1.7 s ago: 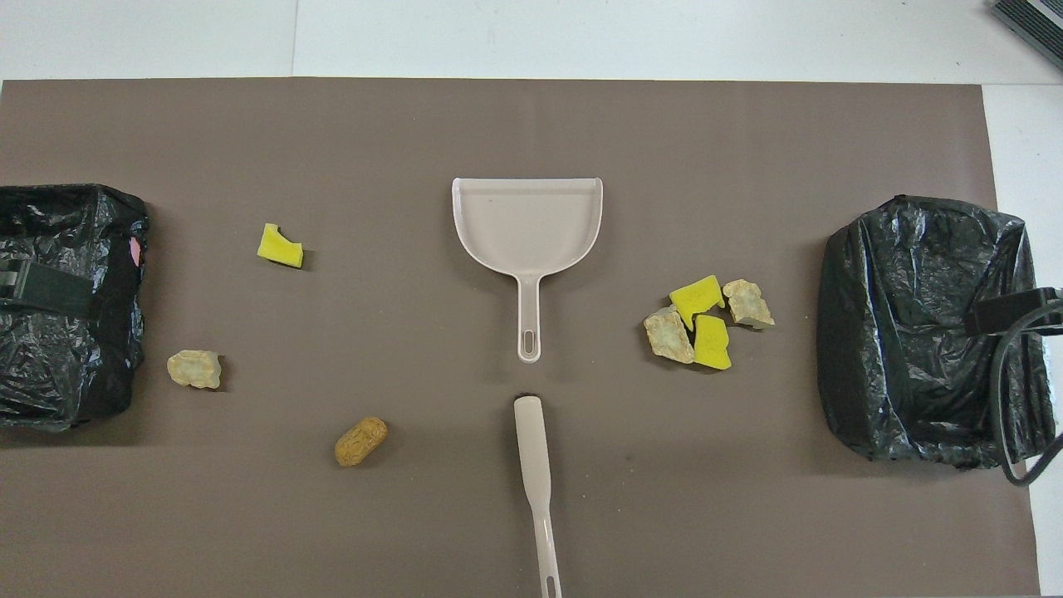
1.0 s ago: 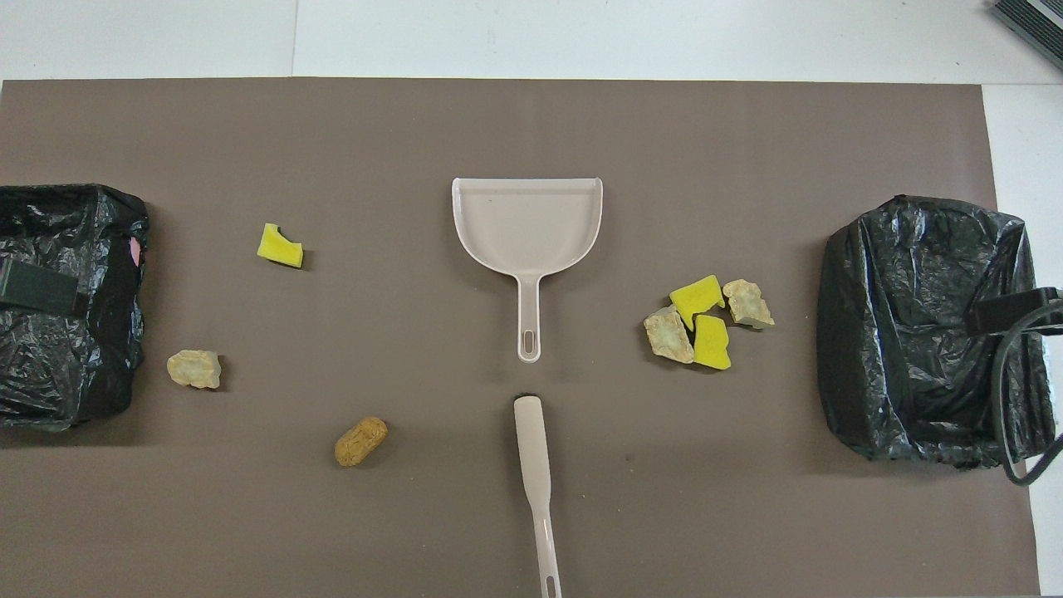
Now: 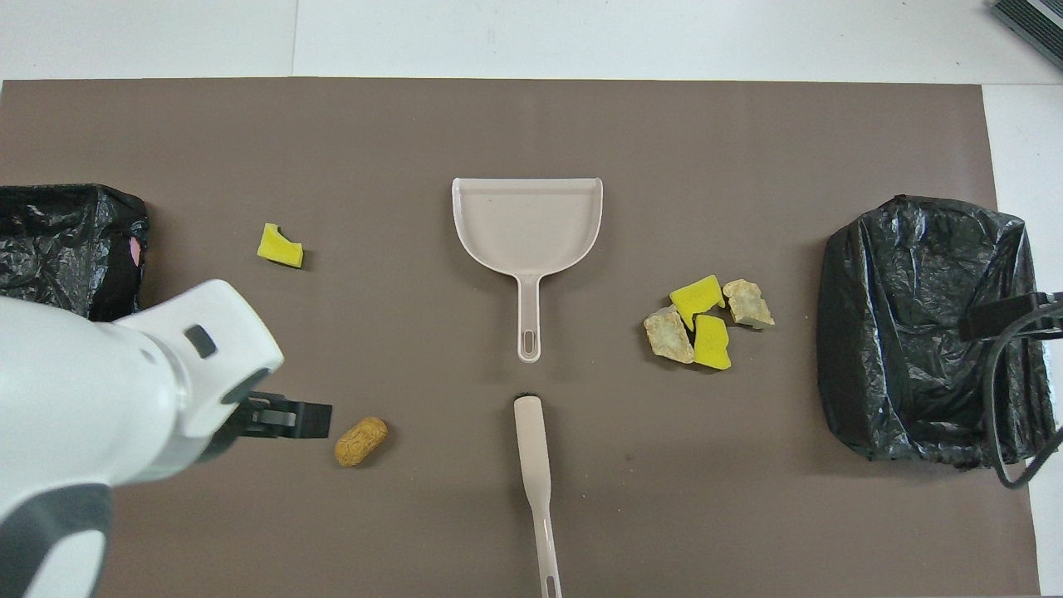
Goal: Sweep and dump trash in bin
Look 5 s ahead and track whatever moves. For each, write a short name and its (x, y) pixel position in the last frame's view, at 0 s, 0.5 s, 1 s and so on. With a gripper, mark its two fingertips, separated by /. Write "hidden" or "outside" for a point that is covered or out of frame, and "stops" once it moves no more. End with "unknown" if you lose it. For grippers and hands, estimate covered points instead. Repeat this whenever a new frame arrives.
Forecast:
beige dustpan: (528, 239) (528, 239) (528, 239) (528, 239) (528, 239) (528, 239) (532, 234) (548, 239) (571, 257) (556, 297) (541, 322)
beige hand brush: (536, 495) (536, 495) (536, 495) (536, 495) (536, 495) (508, 502) (433, 515) (362, 492) (309, 440) (213, 417) (153, 430)
brown nugget: (360, 440) (360, 440) (360, 440) (360, 440) (360, 440) (360, 440) (352, 441) hidden hidden (287, 434) (287, 434)
robot's left gripper: (315, 417)/(223, 408) (461, 484)/(383, 475) (560, 520)/(493, 515) (576, 540)/(512, 537) (560, 541)/(522, 540) (541, 533)/(523, 534) (443, 567)/(424, 570) (385, 530)/(367, 536) (331, 473)/(312, 481) (229, 443)/(208, 450) (170, 471)/(149, 479)
robot's right gripper: (1059, 324)/(964, 328) (1008, 324)/(916, 324) (797, 263)/(721, 260) (636, 267)/(572, 260) (560, 308)/(498, 303) (553, 314)/(496, 310) (536, 313)/(516, 311) (567, 289)/(546, 294) (667, 308)/(653, 325) (670, 309)/(664, 330) (642, 341)/(636, 362)

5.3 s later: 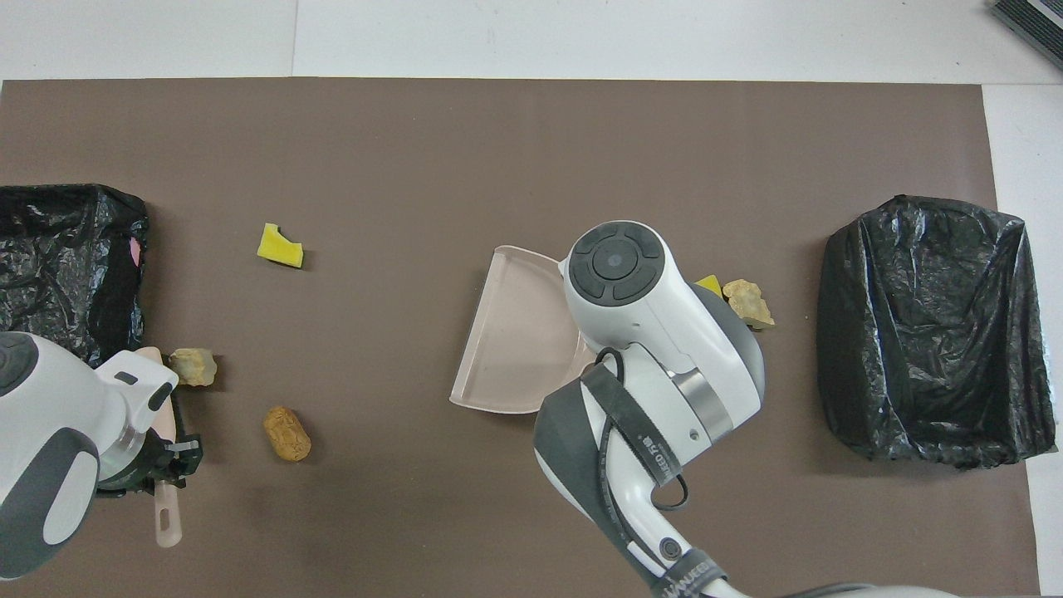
beige dustpan: (533, 334) (527, 344) (547, 342) (540, 353) (535, 363) stops
beige hand brush: (159, 445) (198, 439) (267, 450) (260, 484) (291, 462) (331, 429) (403, 439) (462, 439) (462, 417) (369, 356) (191, 264)
bread piece: (191, 367) (221, 365) (307, 355) (307, 355) (307, 353) (343, 343) (434, 347) (493, 349) (509, 349) stops
brown nugget: (287, 434) (287, 434) (307, 432) (306, 432) (326, 410) (365, 381) (440, 394) (511, 401) (537, 401) stops
robot's left gripper: (181, 483)/(160, 490) (269, 470)/(249, 474) (284, 490)/(262, 496) (291, 514)/(272, 526) (334, 483)/(319, 495) (352, 455)/(335, 462) (413, 475)/(395, 475) (489, 474)/(471, 473) (436, 422)/(418, 423) (249, 315)/(230, 315) (185, 308)/(168, 305)
robot's right gripper: (626, 358)/(620, 379) (640, 353)/(634, 373) (642, 362)/(636, 383) (631, 372)/(626, 392) (632, 379)/(628, 399) stops

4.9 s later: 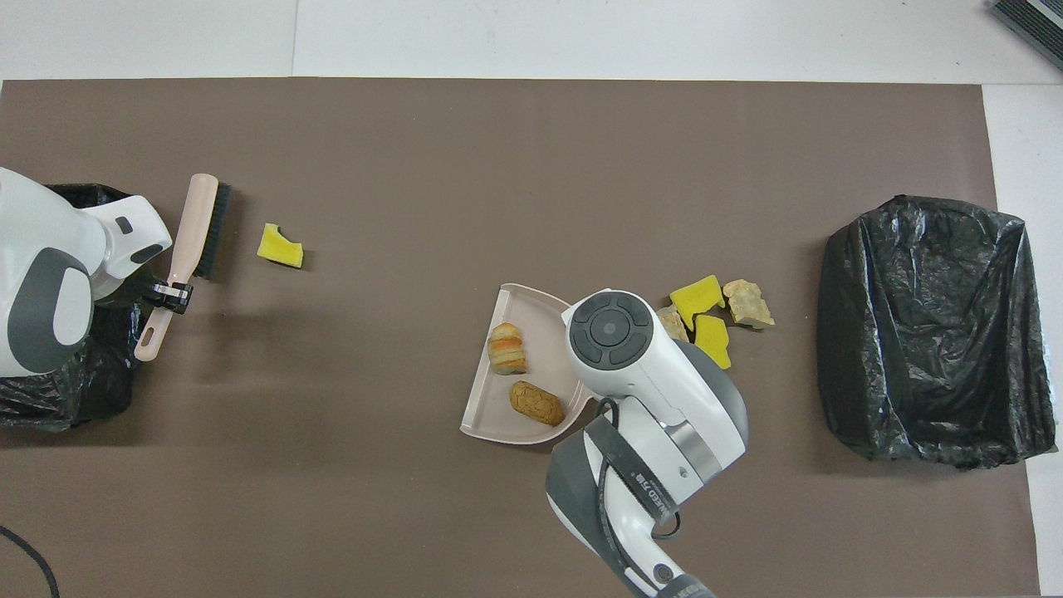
beige dustpan: (535, 365) (535, 365) (535, 365) (535, 365) (535, 365) (535, 365) (568, 335) (689, 276) (825, 254) (1030, 311) (1050, 316)
beige hand brush: (186, 262) (219, 276) (386, 363) (449, 401) (435, 412) (417, 432) (435, 477) (467, 527) (490, 539) (500, 548) (500, 545)
yellow sponge piece: (279, 248) (279, 248) (436, 329) (494, 365) (506, 380) (507, 382) (534, 350) (646, 289) (778, 267) (988, 324) (1008, 334)
bread piece: (507, 349) (507, 349) (507, 349) (527, 353) (530, 354) (530, 354) (561, 322) (677, 261) (811, 242) (1023, 297) (1040, 306)
brown nugget: (536, 402) (536, 402) (536, 402) (538, 403) (551, 405) (553, 405) (582, 378) (700, 323) (834, 306) (1051, 365) (1061, 377)
robot's left gripper: (179, 305)/(162, 302) (263, 348)/(247, 343) (410, 420)/(395, 415) (456, 451)/(439, 447) (445, 456)/(427, 454) (418, 466)/(400, 465) (443, 519)/(425, 519) (483, 582)/(465, 582) outside outside (520, 576)/(487, 579)
robot's right gripper: (632, 383)/(626, 403) (632, 383)/(626, 403) (632, 383)/(626, 403) (632, 383)/(626, 403) (632, 383)/(626, 403) (632, 383)/(626, 403) (651, 363)/(645, 384) (824, 300)/(816, 322) (1028, 300)/(1020, 323) outside outside

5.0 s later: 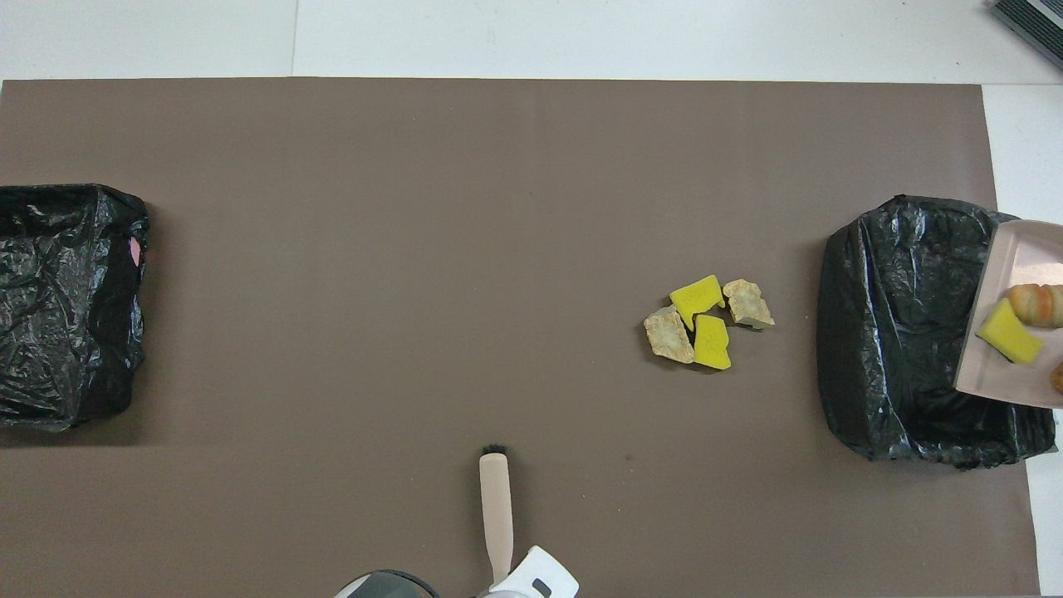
beige dustpan: (1050, 316) (1044, 332) (1046, 335) (1048, 330) (1018, 300) (906, 259) (627, 243) (518, 242) (499, 251) (492, 258) (492, 261)
yellow sponge piece: (1008, 334) (957, 346) (933, 346) stops
bread piece: (1040, 306) (1012, 319) (938, 311) (927, 309) (927, 309) hidden (927, 309) stops
brown nugget: (1061, 377) (941, 412) (919, 417) stops
robot's left gripper: (520, 576)/(487, 579) (504, 460)/(436, 468) (413, 339)/(353, 348) (266, 293)/(194, 291) (152, 301)/(52, 294) (139, 304)/(38, 298) (80, 302)/outside (72, 302)/outside stops
robot's right gripper: outside outside outside outside outside (849, 361)/(821, 367) (625, 338)/(601, 338) (521, 335)/(499, 334) (499, 337)/(478, 337) (517, 339)/(461, 336) (559, 410)/(485, 410)

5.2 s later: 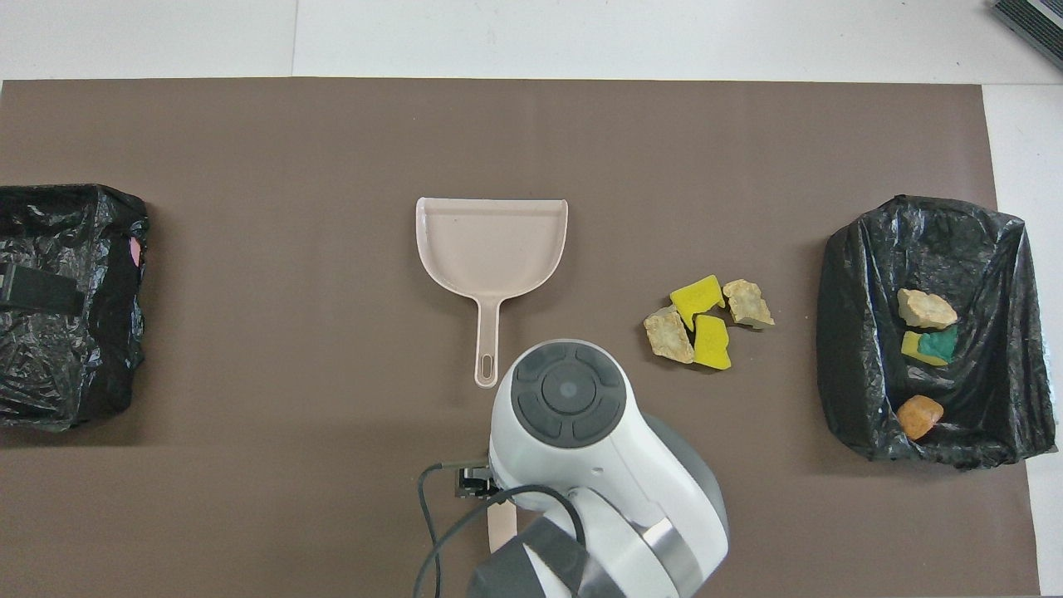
beige dustpan: (492, 261) (492, 261) (492, 261) (492, 261) (492, 261) (492, 261) (492, 261) (499, 257) (507, 267) (507, 299) (516, 328)
beige hand brush: (502, 545) (502, 545) (502, 545) (502, 545) (503, 545) (506, 546) (559, 539) (648, 493) (747, 401) (767, 348) (708, 375)
yellow sponge piece: (696, 299) (696, 299) (696, 299) (696, 299) (696, 299) (696, 299) (696, 299) (696, 299) (696, 299) (691, 300) (657, 315)
yellow sponge piece: (711, 342) (711, 342) (711, 342) (711, 342) (711, 342) (711, 342) (711, 342) (711, 342) (711, 342) (709, 343) (675, 359)
bread piece: (668, 334) (668, 334) (668, 334) (668, 334) (668, 334) (668, 334) (668, 334) (668, 334) (668, 334) (665, 335) (633, 352)
robot's left gripper: (70, 302)/outside (70, 302)/outside (70, 302)/outside (238, 302)/(147, 287) (443, 325)/(371, 314) (522, 344)/(459, 333) (520, 344)/(462, 336) (504, 337)/(483, 333) (462, 345)/(444, 333) (427, 343)/(419, 323) (424, 349)/(421, 327)
robot's right gripper: (564, 482)/(488, 484) (559, 555)/(490, 560) (546, 594)/(480, 596) outside outside outside outside (707, 538)/(687, 538) (800, 417)/(780, 422) (801, 383)/(784, 389) (720, 422)/(703, 424)

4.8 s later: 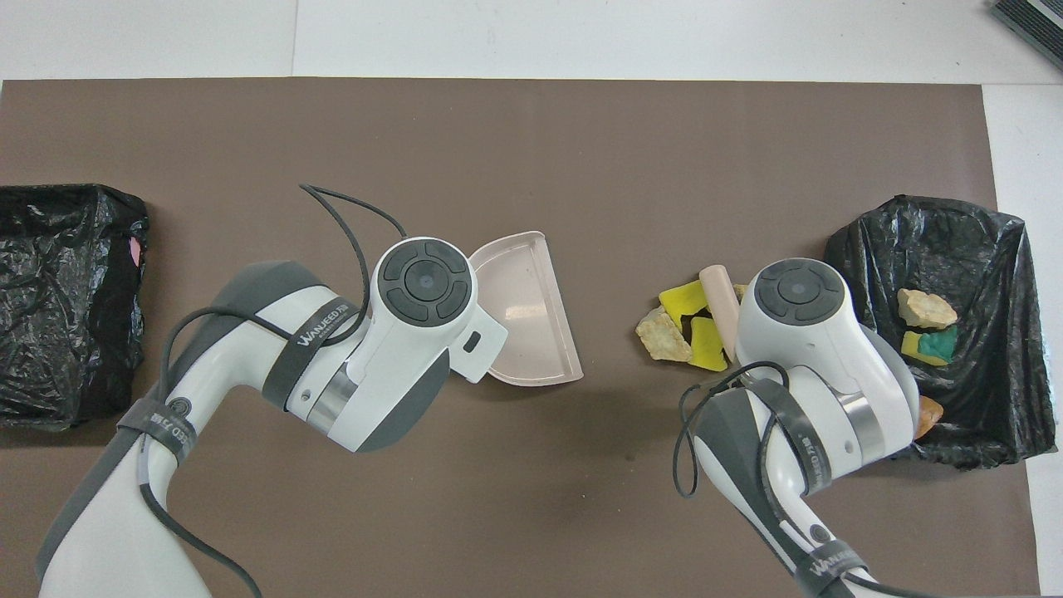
beige dustpan: (510, 316) (523, 346) (523, 359) (523, 364) (523, 364) (522, 365) (522, 365) (520, 365) (515, 365) (510, 359) (472, 334)
beige hand brush: (739, 360) (666, 395) (608, 415) (673, 374) (797, 332) (787, 346) (679, 389) (588, 417) (580, 417) (608, 415) (640, 407)
yellow sponge piece: (684, 302) (620, 332) (558, 350) (533, 344) (533, 344) (533, 344) (533, 344) (520, 341) (507, 331) (502, 326) (463, 301)
yellow sponge piece: (706, 344) (635, 380) (575, 405) (556, 412) (556, 412) (556, 412) (555, 412) (541, 417) (528, 404) (545, 402) (507, 375)
bread piece: (661, 336) (596, 374) (538, 392) (518, 392) (518, 394) (518, 394) (517, 394) (512, 384) (497, 369) (490, 365) (450, 347)
bread piece: (747, 304) (754, 301) (734, 306) (747, 304) (747, 304) (739, 307) (625, 344) (551, 365) (533, 362) (546, 355) (507, 327)
robot's left gripper: (421, 341)/(416, 320) (430, 370)/(428, 348) (429, 380)/(427, 358) (426, 383)/(425, 362) (426, 384)/(424, 362) (425, 384)/(424, 363) (425, 385)/(424, 363) (424, 385)/(423, 364) (420, 380)/(418, 358) (402, 366)/(400, 345) (326, 333)/(325, 310)
robot's right gripper: (760, 403)/(742, 407) (672, 444)/(656, 445) (606, 462)/(590, 462) (697, 426)/(680, 428) (835, 377)/(816, 382) (812, 391)/(795, 396) (700, 432)/(685, 437) (590, 471)/(574, 473) (623, 463)/(607, 467) (662, 467)/(644, 472) (636, 485)/(616, 487)

